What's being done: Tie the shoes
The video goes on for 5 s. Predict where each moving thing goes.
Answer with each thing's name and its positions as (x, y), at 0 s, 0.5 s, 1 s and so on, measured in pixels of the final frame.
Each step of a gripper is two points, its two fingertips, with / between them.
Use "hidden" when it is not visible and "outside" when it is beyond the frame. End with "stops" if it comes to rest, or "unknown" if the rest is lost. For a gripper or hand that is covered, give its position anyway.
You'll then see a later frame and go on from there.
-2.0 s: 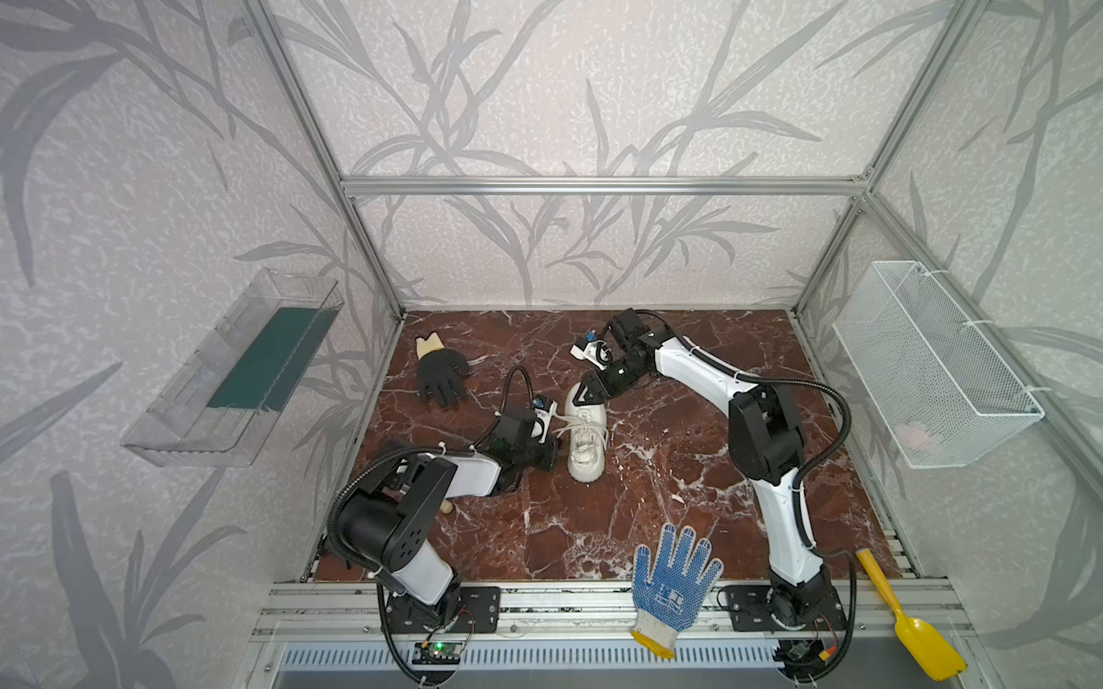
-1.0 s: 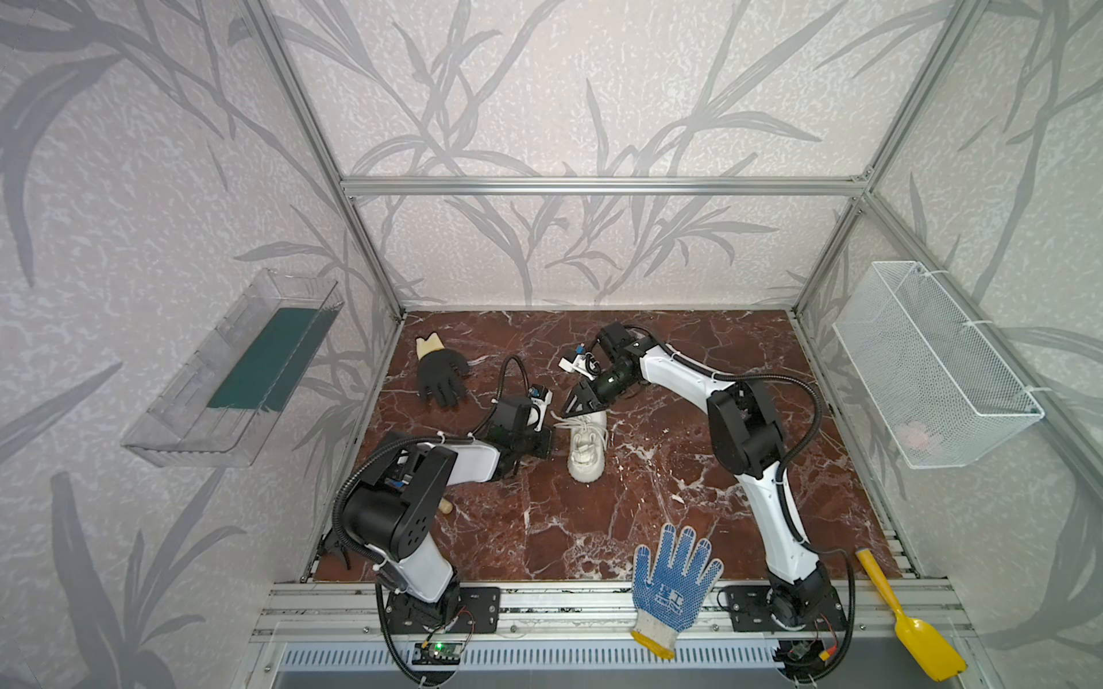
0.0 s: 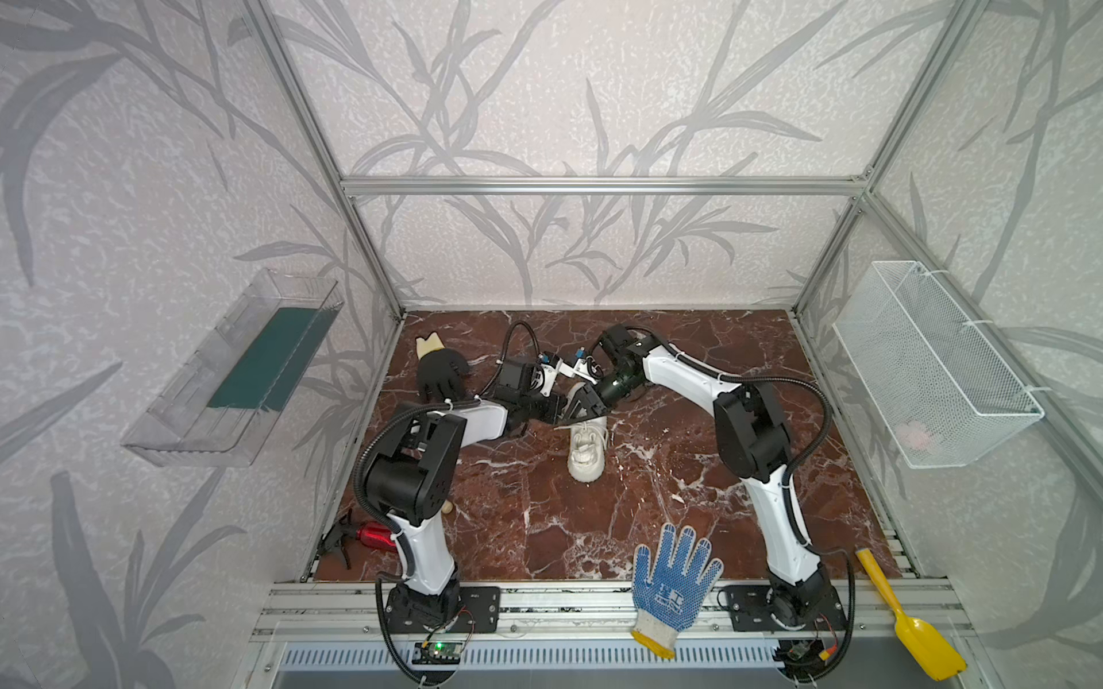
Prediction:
robot's left gripper: (566, 402)/(566, 402) (570, 401)/(570, 401) (572, 400)/(572, 400) (563, 391)/(574, 397) (545, 385)/(562, 391) (549, 402)/(566, 405) (563, 407)/(567, 408) stops
robot's right gripper: (563, 423)/(570, 421) (582, 400)/(591, 400) (576, 399)/(585, 401) (575, 400)/(575, 400) (578, 405)/(578, 405) (577, 403)/(577, 403) (577, 402)/(578, 402) (594, 399)/(594, 399) (608, 400)/(609, 400) (617, 409)/(617, 409) (619, 408)/(628, 412)

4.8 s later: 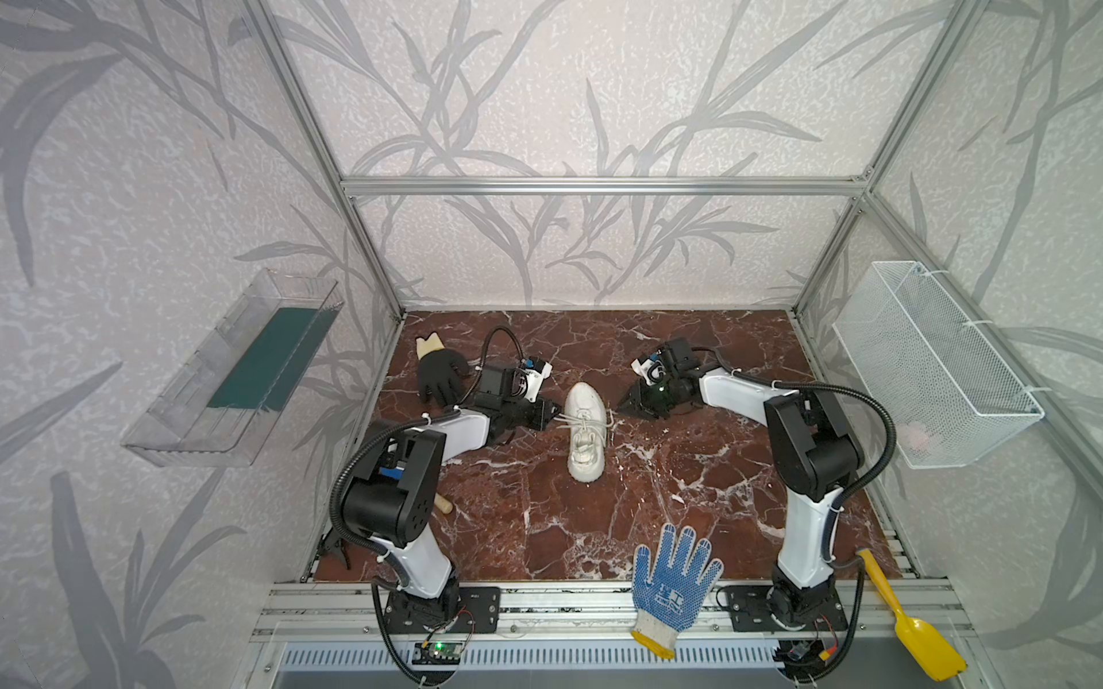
robot's right gripper: (616, 409)/(623, 413) (619, 409)/(627, 410) (604, 431)/(611, 422) (597, 431)/(602, 419) (596, 438)/(599, 430) (597, 439)/(599, 435) (591, 439)/(594, 434) (595, 432)/(595, 432) (600, 436)/(600, 436) (605, 439)/(605, 438) (608, 441)/(609, 441)

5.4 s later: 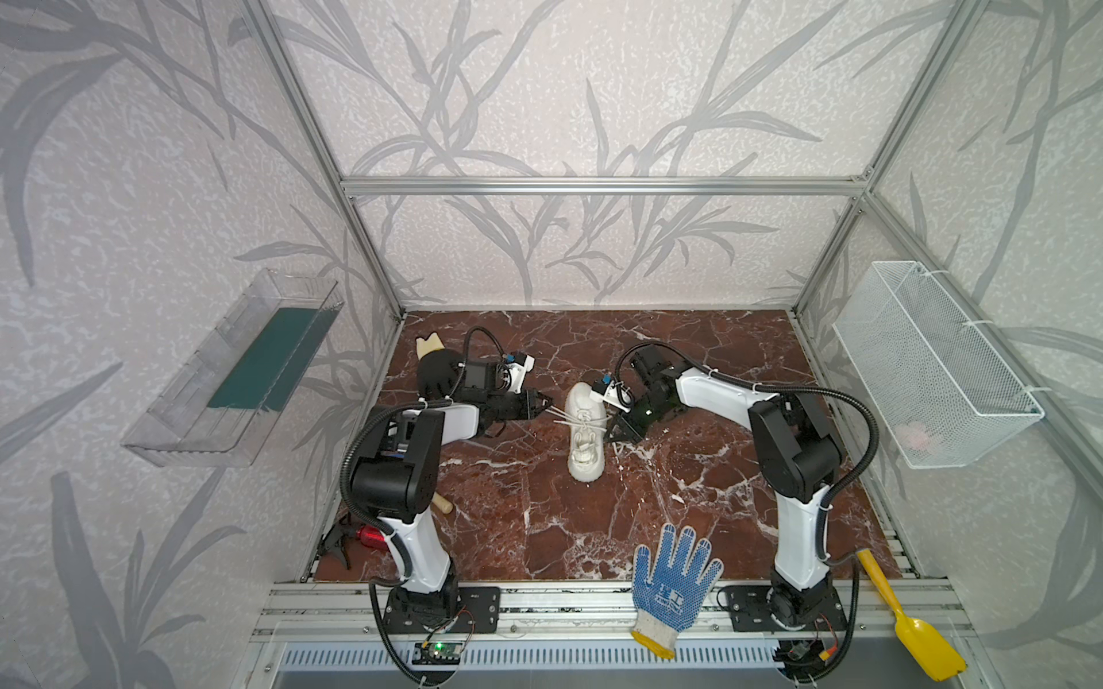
robot's left gripper: (550, 400)/(550, 400) (549, 400)/(549, 400) (539, 386)/(553, 385) (547, 409)/(560, 408) (550, 421)/(563, 419) (556, 419)/(568, 417) (562, 420)/(567, 419) (563, 421)/(563, 421) (557, 424)/(557, 424) (544, 426)/(544, 426) (540, 431)/(540, 431)
robot's right gripper: (608, 441)/(609, 441) (607, 442)/(608, 441) (613, 447)/(620, 438) (617, 423)/(625, 415) (592, 420)/(598, 412) (589, 419)/(596, 412) (585, 417)/(591, 410) (579, 425)/(584, 419) stops

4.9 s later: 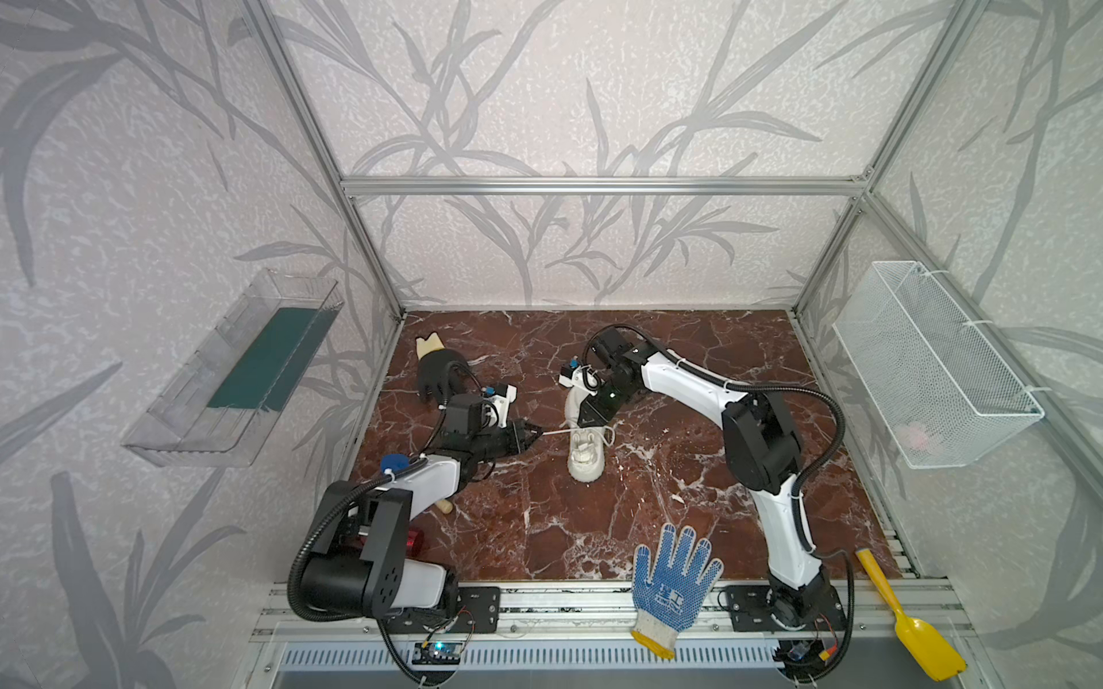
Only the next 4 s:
robot's left gripper: (540, 431)/(540, 431) (533, 435)/(546, 432) (506, 412)/(538, 411) (478, 384)/(518, 387) (452, 387)/(496, 389) (436, 403)/(479, 400) (440, 412)/(481, 409) (425, 405)/(466, 396) (428, 405)/(469, 397)
robot's right gripper: (580, 425)/(585, 419) (580, 427)/(587, 418) (578, 423)/(593, 406) (607, 406)/(634, 387) (695, 398)/(735, 395) (721, 400)/(765, 400) (710, 407)/(751, 404) stops

